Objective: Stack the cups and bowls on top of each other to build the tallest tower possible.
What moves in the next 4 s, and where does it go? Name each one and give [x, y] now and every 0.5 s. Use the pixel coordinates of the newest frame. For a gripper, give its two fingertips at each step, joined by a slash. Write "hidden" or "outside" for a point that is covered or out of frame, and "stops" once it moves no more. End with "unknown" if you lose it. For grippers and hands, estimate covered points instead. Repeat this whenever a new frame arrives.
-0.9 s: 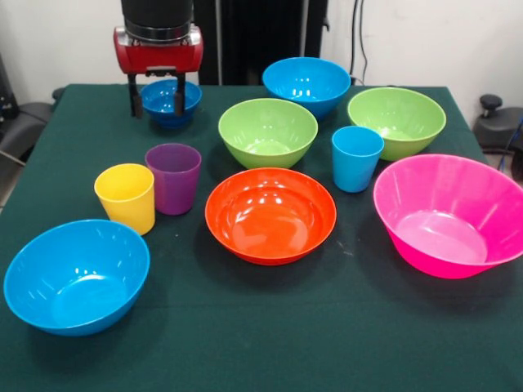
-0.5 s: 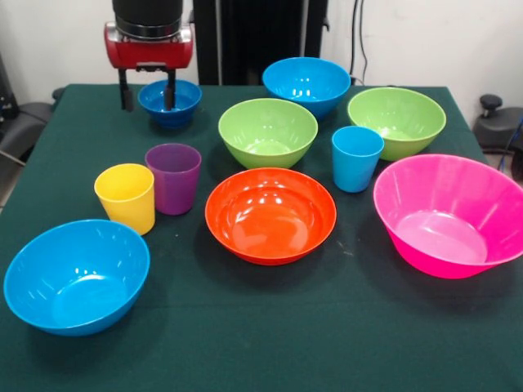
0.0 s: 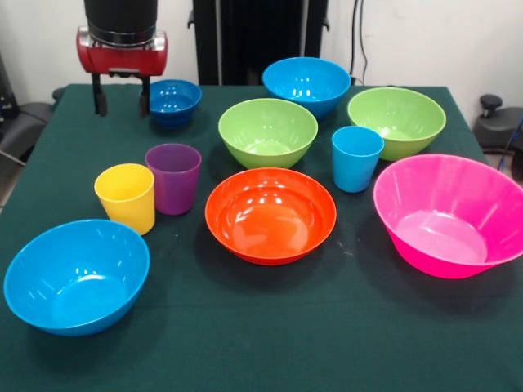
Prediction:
gripper: [143, 117]/[112, 116] [135, 128]/[104, 127] [127, 134]/[96, 133] [127, 140]/[95, 138] [141, 158]/[109, 158] [144, 167]/[113, 167] [138, 165]/[107, 165] [135, 152]/[104, 151] [127, 144]/[96, 142]

